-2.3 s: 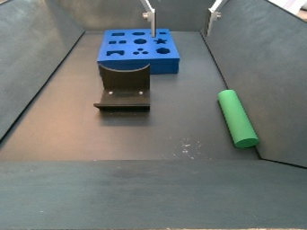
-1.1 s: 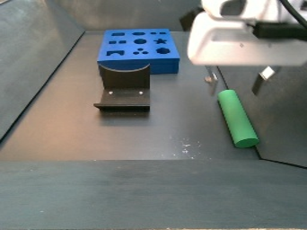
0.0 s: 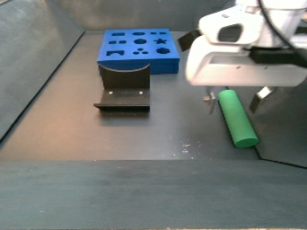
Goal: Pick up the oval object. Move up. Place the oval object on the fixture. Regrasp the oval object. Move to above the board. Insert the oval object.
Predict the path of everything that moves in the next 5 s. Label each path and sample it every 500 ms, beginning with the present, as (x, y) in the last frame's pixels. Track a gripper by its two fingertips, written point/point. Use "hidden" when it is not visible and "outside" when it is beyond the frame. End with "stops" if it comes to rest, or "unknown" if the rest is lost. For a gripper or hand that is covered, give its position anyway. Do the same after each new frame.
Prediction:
green oval peg: (237, 118) (224, 118) (221, 118) (214, 118) (217, 114) (218, 113) (221, 101) (224, 88) (229, 73) (238, 51) (225, 27)
gripper: (213, 111)/(251, 110) (195, 118)/(232, 117) (193, 121)/(229, 120) (203, 121)/(219, 120) (206, 117)/(222, 117) (206, 116)/(223, 116) (208, 106)/(225, 106) (210, 94)/(228, 94) (214, 79)/(233, 79) (221, 58)/(242, 59) (212, 34)/(233, 35)

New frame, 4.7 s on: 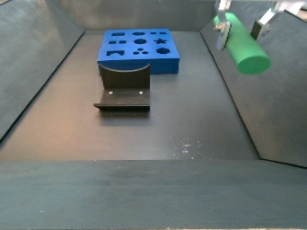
green oval peg: (241, 43) (214, 17) (194, 5) (174, 2) (160, 12) (147, 16) (134, 20) (125, 24) (126, 51) (125, 69) (125, 72)
gripper: (224, 48)/(246, 49) (199, 23)/(220, 25) (179, 8)/(199, 11) (163, 3)/(183, 6) (149, 17)/(167, 19) (136, 21)/(155, 23) (125, 20)/(143, 21) (115, 25)/(133, 25) (117, 53)/(133, 53) (116, 76)/(131, 76) (107, 78)/(140, 77)

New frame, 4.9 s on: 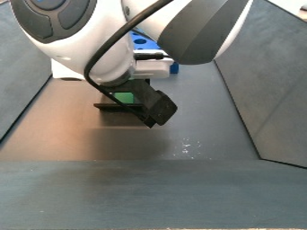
gripper: (110, 78)/(138, 77) (103, 62)/(138, 61) (99, 38)/(138, 37) (121, 40)/(160, 38) (141, 40)/(179, 39) (156, 48)/(188, 52) (158, 49)/(187, 55) (161, 51)/(184, 56) (163, 55)/(178, 53) (168, 58)/(173, 46) (172, 59)/(172, 46)

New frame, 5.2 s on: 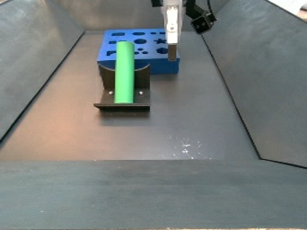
green oval peg: (125, 72) (125, 72) (125, 72) (125, 72) (125, 72) (120, 66) (108, 42) (103, 17) (129, 2) (163, 0) hidden
gripper: (173, 59)/(173, 46) (171, 59)/(174, 45) (157, 58)/(159, 44) (144, 59)/(143, 44) (134, 59)/(130, 45) (128, 56)/(125, 50) (115, 27)/(110, 18) outside outside outside outside

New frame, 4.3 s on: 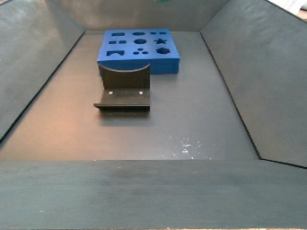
green oval peg: (163, 0) hidden hidden hidden hidden (161, 0) (151, 0) (149, 0) (147, 1) (144, 2) (141, 3)

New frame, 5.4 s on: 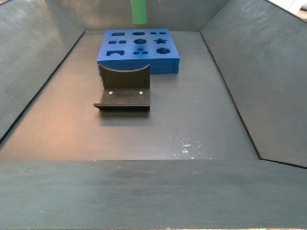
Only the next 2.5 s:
green oval peg: (138, 4) (138, 6) (137, 9) (137, 12) (135, 12) (134, 13)
gripper: outside outside outside outside outside outside/(130, 0)

